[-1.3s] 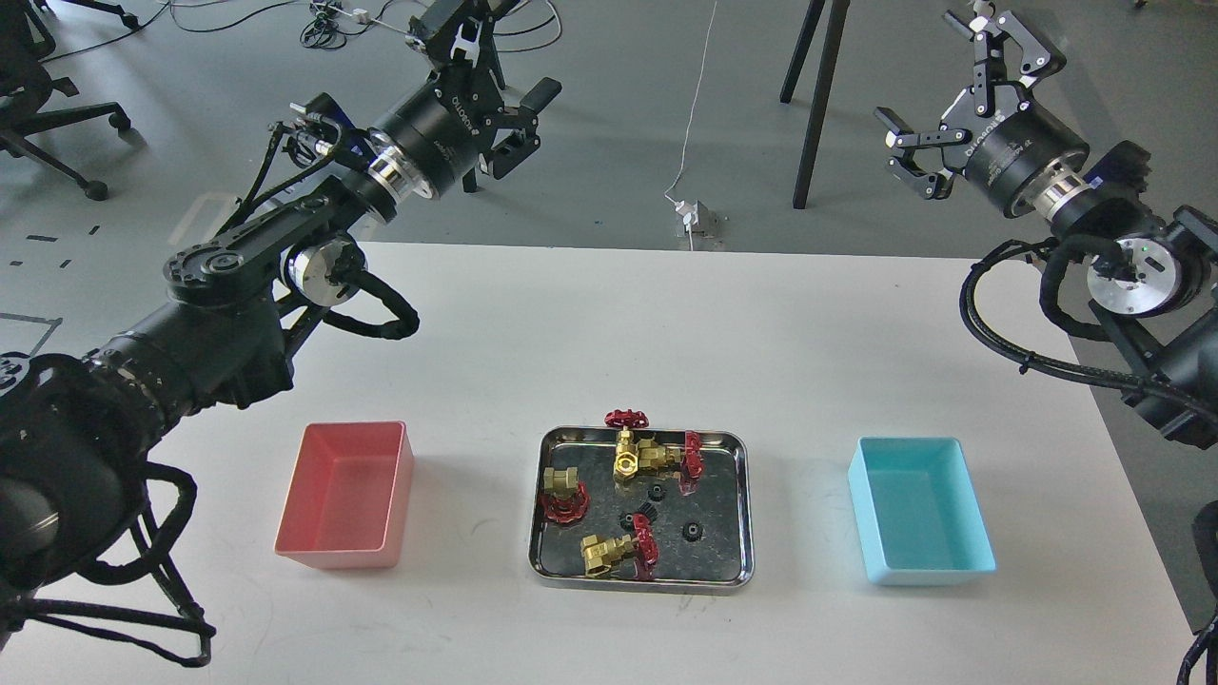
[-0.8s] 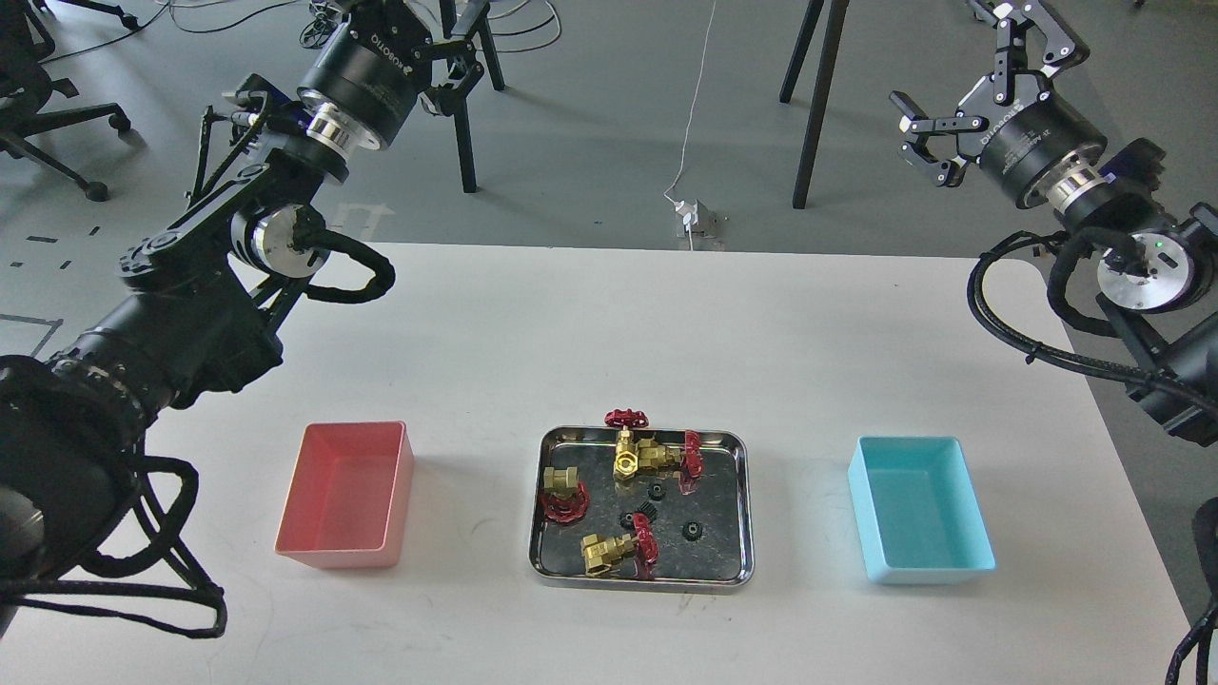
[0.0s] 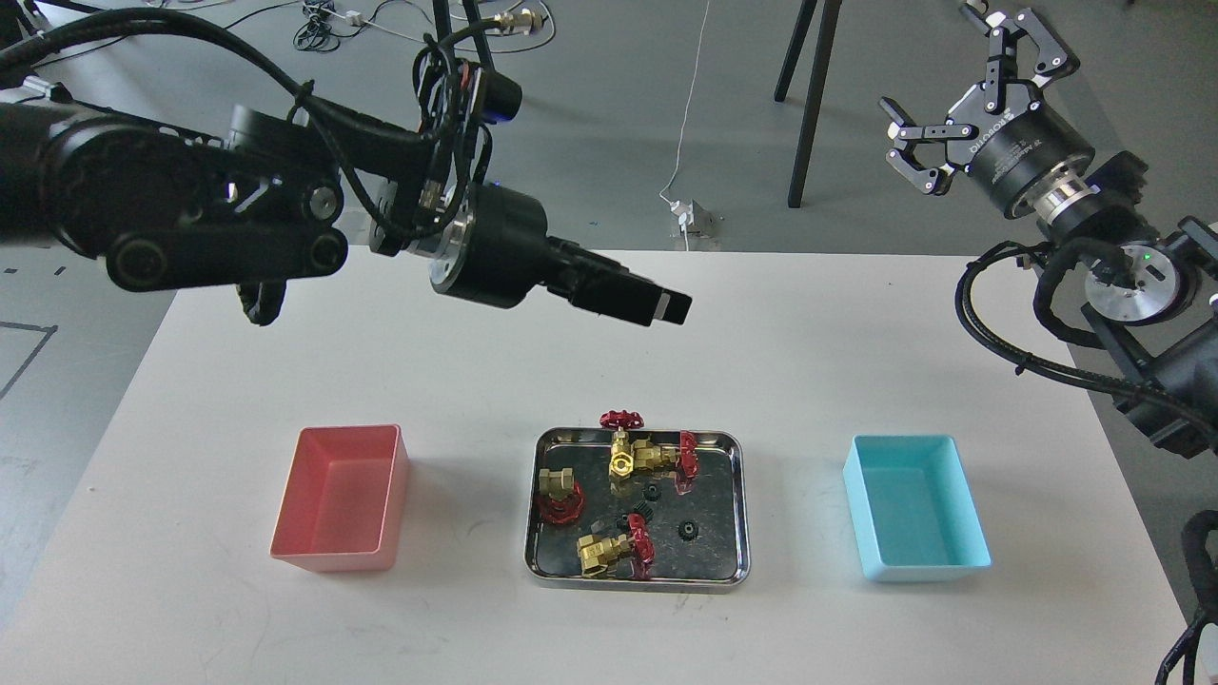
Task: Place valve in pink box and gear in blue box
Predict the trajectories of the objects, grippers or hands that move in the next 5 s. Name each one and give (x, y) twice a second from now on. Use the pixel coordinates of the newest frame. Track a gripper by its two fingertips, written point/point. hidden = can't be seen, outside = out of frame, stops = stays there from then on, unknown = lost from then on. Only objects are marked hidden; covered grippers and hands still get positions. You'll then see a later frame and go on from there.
brass valve with red handwheel: (561, 497) (561, 497) (561, 497) (556, 480) (541, 431) (526, 381) (435, 395) (376, 438) (330, 478) (336, 498) (331, 502)
robot's left gripper: (675, 290)/(618, 267) (583, 460)/(555, 398) (569, 473)/(545, 422) (564, 481)/(548, 444) (563, 467)/(558, 454) (533, 370)/(528, 361) (312, 394)/(304, 386) (299, 449)/(291, 442) (320, 463)/(308, 452) (359, 459)/(324, 424) (404, 145)/(380, 177)
robot's right gripper: (973, 5)/(894, 91) outside/(882, 31) outside/(892, 39) outside/(895, 55) outside/(895, 66) outside outside outside outside outside (689, 214)/(750, 224)

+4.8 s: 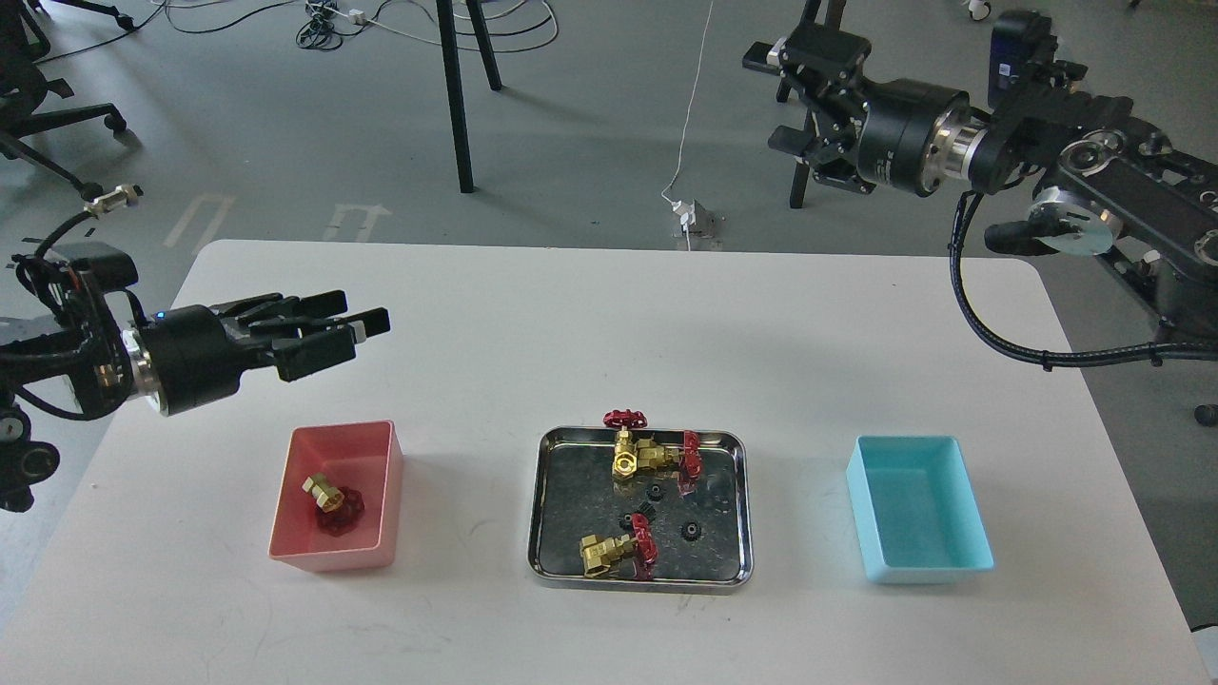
small black gear: (691, 531) (691, 531) hidden hidden hidden hidden hidden hidden (722, 482) (897, 441) (901, 480)
robot's left gripper: (375, 305)/(331, 290) outside/(503, 36) outside/(535, 45) outside/(541, 68) outside/(549, 73) outside/(550, 87) outside/(548, 93) outside/(547, 95) (528, 2)/(570, 98) (569, 14)/(609, 108) (570, 21)/(608, 114)
robot's right gripper: (747, 65)/(774, 137) (652, 471)/(693, 410) (644, 532)/(658, 483) (669, 535)/(680, 491) (668, 535)/(679, 494) (669, 545)/(680, 506) (671, 548)/(680, 517) (674, 541)/(678, 526) (679, 447)/(684, 433) (880, 422)/(890, 409) (884, 494)/(933, 437)

